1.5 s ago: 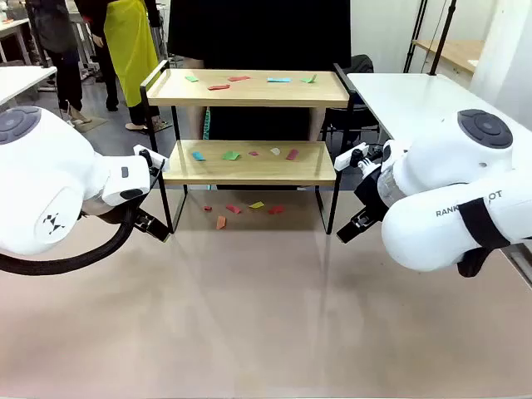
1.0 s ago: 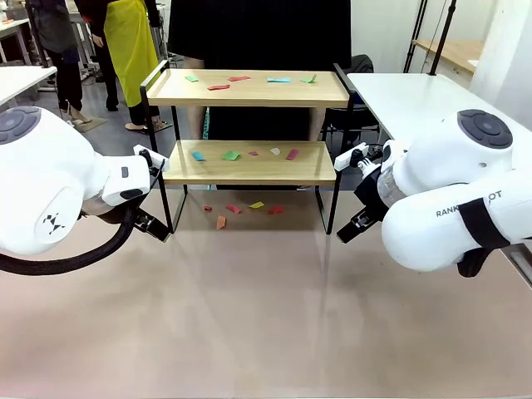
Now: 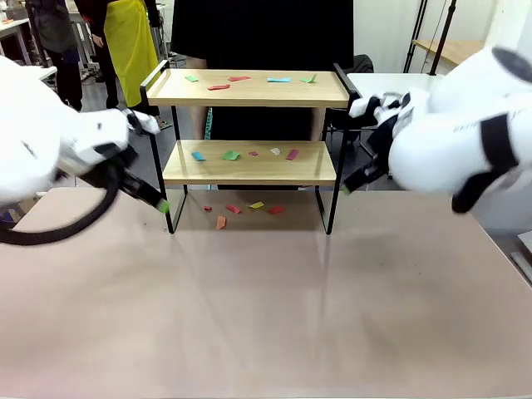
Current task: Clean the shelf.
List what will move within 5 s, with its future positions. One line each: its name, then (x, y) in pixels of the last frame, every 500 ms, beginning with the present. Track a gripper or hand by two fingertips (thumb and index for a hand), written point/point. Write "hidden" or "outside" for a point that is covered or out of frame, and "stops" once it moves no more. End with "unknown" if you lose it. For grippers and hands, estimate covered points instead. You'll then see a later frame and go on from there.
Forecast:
turquoise microfiber duster: (211, 126) (211, 126) (210, 126) (209, 126) (209, 126) (209, 126) (209, 126) (210, 126) (210, 126) (195, 126) (176, 126)
hand on the left: (206, 169)/(201, 180) (206, 169)/(201, 180) (206, 169)/(201, 180) (206, 169)/(201, 180) (206, 169)/(201, 180) (206, 169)/(201, 180) (206, 169)/(201, 180) (206, 169)/(201, 180) (206, 169)/(201, 180) (189, 153)/(184, 163) (167, 133)/(162, 142)
robot's left gripper: (164, 209)/(140, 195) (85, 159)/(79, 152) (36, 172)/(43, 161) (39, 173)/(45, 161) (34, 160)/(47, 148) (27, 161)/(42, 146) (35, 162)/(51, 148) (26, 154)/(41, 138) (20, 149)/(35, 133) stops
robot's right gripper: (375, 176)/(347, 189) (448, 133)/(426, 145) (504, 153)/(491, 172) (498, 155)/(485, 173) (509, 128)/(501, 145) (523, 136)/(519, 152) (523, 135)/(519, 151) (523, 132)/(520, 147) (528, 128)/(524, 143) stops

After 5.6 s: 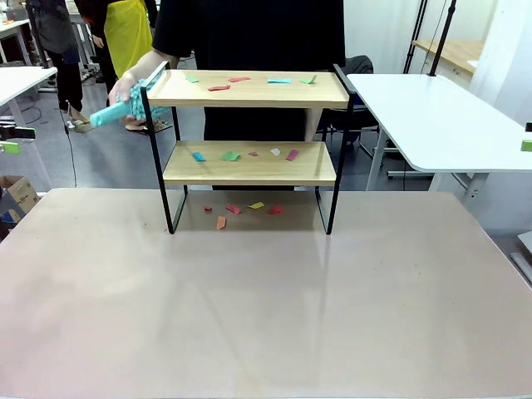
turquoise microfiber duster: (133, 105) (134, 100) (133, 98) (132, 96) stops
robot's left gripper: (20, 150)/(36, 135) (20, 150)/(36, 135) (20, 150)/(36, 135) (19, 121)/(29, 109) (13, 57)/(10, 53) (50, 55)/(24, 44) (98, 72)/(67, 59) (100, 74)/(67, 61) (112, 104)/(78, 90) (125, 121)/(92, 108) (110, 117)/(105, 115)

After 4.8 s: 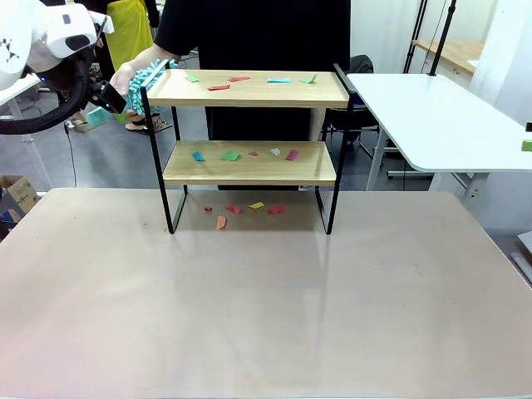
turquoise microfiber duster: (130, 93) (130, 93) (125, 92) (123, 96) (123, 97) (114, 90) (81, 101) (49, 154) (36, 206) (37, 228) (37, 228)
hand on the left: (123, 94)/(111, 102) (121, 93)/(110, 101) (116, 91)/(106, 101) (112, 111)/(115, 124) (186, 156)/(183, 169) (207, 168)/(202, 180) (208, 169)/(203, 180) stops
robot's left gripper: (119, 119)/(97, 111) (115, 121)/(97, 114) (105, 117)/(100, 115) (103, 119)/(98, 118) (104, 120)/(98, 118) (97, 115)/(92, 114) (10, 93)/(6, 89) outside outside outside outside

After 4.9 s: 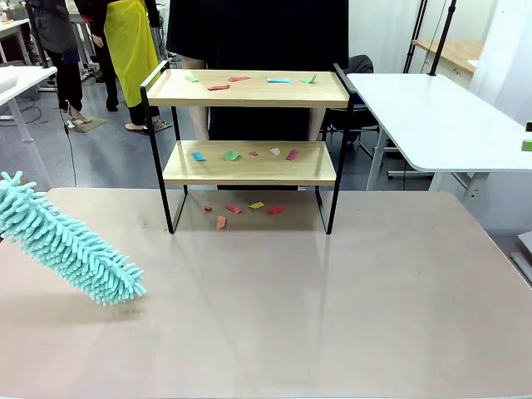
turquoise microfiber duster: (37, 228) (37, 228) (37, 228) (37, 228) (49, 226) (90, 222) (187, 213) (209, 219) (230, 225) (249, 228) (256, 222)
hand on the left: (208, 169)/(203, 180) (227, 174)/(223, 187) (246, 179)/(242, 193) (254, 181)/(250, 195) (254, 183)/(250, 195) (254, 182)/(249, 193) (245, 173)/(241, 184) (232, 171)/(228, 183) (220, 170)/(215, 181) (209, 169)/(205, 180) (209, 169)/(205, 180)
robot's left gripper: outside outside outside outside outside outside (99, 193)/(102, 188) (160, 236)/(160, 231) (181, 250)/(179, 245) (189, 242)/(187, 238) (210, 241)/(207, 238)

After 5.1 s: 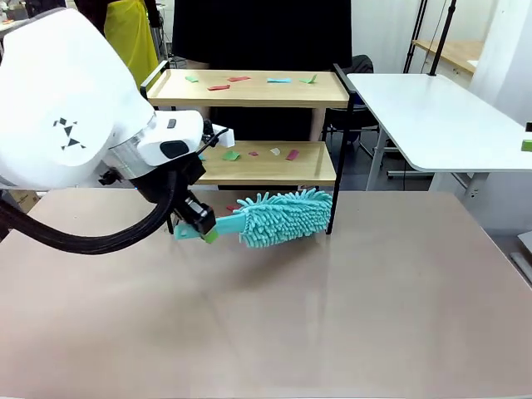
turquoise microfiber duster: (258, 220) (270, 213) (280, 208) (288, 204) (297, 201) (304, 204) (306, 205) (290, 205) (242, 208) (194, 211) (183, 212)
robot's left gripper: (215, 239)/(211, 236) (240, 238)/(235, 236) (260, 236)/(254, 234) (267, 235)/(262, 234) (288, 228)/(283, 228) (296, 240)/(291, 240) (298, 244)/(293, 244) (280, 244)/(275, 244) (246, 255)/(240, 255) (189, 258)/(183, 256) (165, 252)/(159, 250)

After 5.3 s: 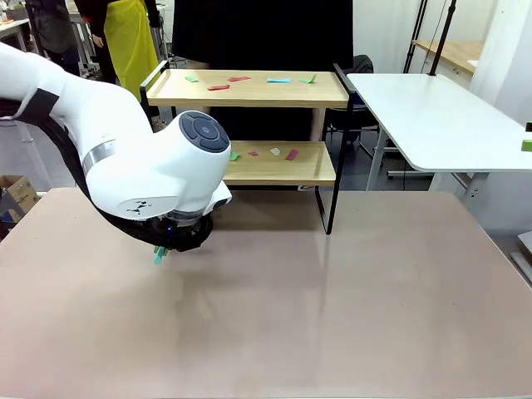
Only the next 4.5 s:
turquoise microfiber duster: (181, 212) (198, 208) (218, 214) (236, 220) (214, 227) (126, 232) (38, 231) (25, 249) stops
robot's left gripper: (166, 252)/(160, 250) (185, 245)/(179, 243) (182, 254)/(177, 252) (216, 277)/(213, 273) (128, 246)/(128, 242) (42, 245)/(44, 241) outside outside stops

